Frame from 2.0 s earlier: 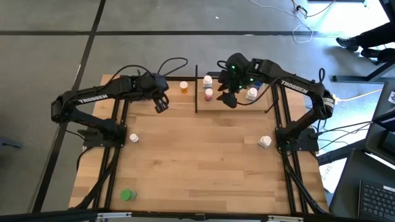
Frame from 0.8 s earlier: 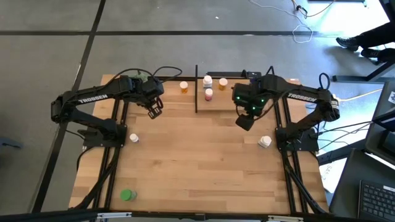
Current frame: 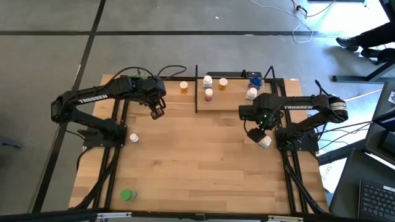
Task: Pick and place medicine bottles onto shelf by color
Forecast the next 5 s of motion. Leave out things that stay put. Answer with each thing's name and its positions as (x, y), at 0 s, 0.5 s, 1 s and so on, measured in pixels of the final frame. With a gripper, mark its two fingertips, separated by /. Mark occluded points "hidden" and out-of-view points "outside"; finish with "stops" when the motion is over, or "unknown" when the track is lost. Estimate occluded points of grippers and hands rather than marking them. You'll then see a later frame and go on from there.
white square medicine bottle: (265, 142) (265, 142) (265, 142) (265, 142) (265, 142) (256, 137) hidden hidden hidden hidden hidden
robot's right gripper: (263, 137)/(270, 131) (267, 142)/(273, 135) (267, 146)/(272, 139) (264, 145)/(269, 138) (263, 144)/(267, 139) (254, 142)/(258, 137) (238, 124)/(242, 119) (228, 103)/(231, 98) (227, 96)/(229, 90) stops

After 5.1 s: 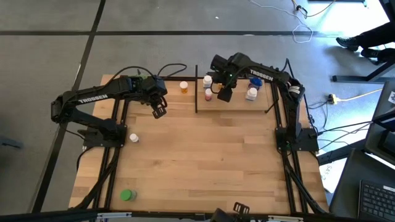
robot's left gripper: (162, 100)/(162, 100) (162, 100)/(162, 100) (162, 100)/(162, 100) (162, 100)/(162, 100) (162, 100)/(162, 100) (166, 100)/(166, 100) (165, 100)/(165, 100) (165, 100)/(165, 100) (165, 100)/(165, 100) (165, 100)/(165, 100) (153, 102)/(153, 102)
robot's right gripper: (225, 95)/(227, 90) (225, 94)/(227, 89) (227, 96)/(230, 90) (225, 95)/(228, 90) (226, 96)/(229, 91) (226, 97)/(229, 91) (225, 96)/(228, 90) (225, 96)/(228, 90) (224, 96)/(227, 89) (224, 92)/(227, 86) (218, 96)/(220, 88)

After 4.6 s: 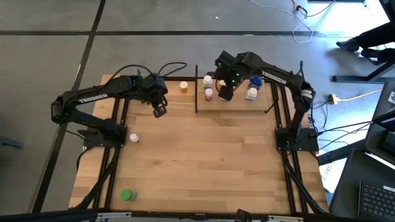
robot's left gripper: (163, 100)/(163, 100) (152, 102)/(152, 102) (146, 104)/(146, 104) (146, 110)/(147, 111) (148, 126)/(148, 126) (139, 152)/(139, 153) (126, 174)/(126, 174) (121, 178)/(121, 178) (118, 178)/(118, 180) (120, 176)/(121, 186) (125, 183)/(125, 199)
robot's right gripper: (223, 92)/(226, 85) (218, 97)/(219, 89) (217, 97)/(218, 89) (214, 109)/(213, 102) (215, 110)/(213, 103) (222, 124)/(216, 117) (221, 128)/(215, 121) (219, 127)/(213, 120) stops

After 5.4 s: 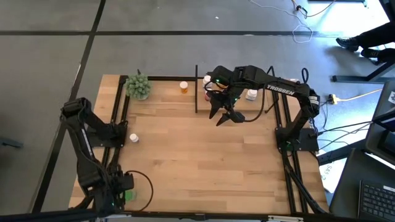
green-capped bottle: (128, 195) (128, 195) (128, 195) (128, 195) (128, 194) hidden hidden hidden hidden (166, 159) (178, 141)
robot's left gripper: (124, 184)/(125, 200) (126, 190)/(127, 205) (128, 187)/(129, 202) (127, 186)/(129, 201) (127, 184)/(129, 198) (129, 186)/(131, 196) (132, 185)/(134, 194) (139, 176)/(142, 185) (155, 168)/(158, 177) (160, 150)/(164, 159) (175, 131)/(178, 139)
robot's right gripper: (217, 126)/(210, 119) (217, 126)/(210, 119) (217, 126)/(210, 119) (217, 126)/(210, 119) (217, 126)/(210, 119) (217, 126)/(210, 119) (217, 126)/(210, 119) (217, 126)/(210, 119) (216, 125)/(210, 118) (224, 127)/(217, 120) (237, 120)/(232, 110)

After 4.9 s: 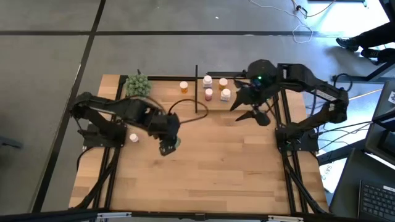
green-capped bottle: (174, 143) (192, 135) (205, 139) stops
robot's left gripper: (171, 133)/(174, 142) (191, 125)/(192, 134) (203, 131)/(204, 139) (203, 133)/(205, 141) (204, 134)/(205, 142) (203, 134)/(205, 143) (203, 133)/(205, 146) (200, 126)/(202, 140) (192, 124)/(193, 138) (181, 114)/(183, 131) (162, 107)/(165, 124)

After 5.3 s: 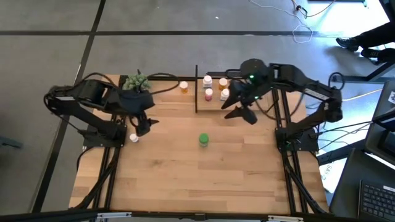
robot's left gripper: (156, 105)/(159, 122) (153, 107)/(153, 124) (152, 108)/(151, 124) (152, 105)/(152, 122) stops
robot's right gripper: (225, 118)/(222, 109) (214, 130)/(212, 121) (210, 132)/(209, 124) (210, 139)/(208, 131) (210, 140)/(208, 131) (210, 139)/(207, 131) (207, 137)/(205, 128) (204, 138)/(202, 126) (203, 142)/(203, 129) (203, 145)/(203, 132) (202, 146)/(203, 134)

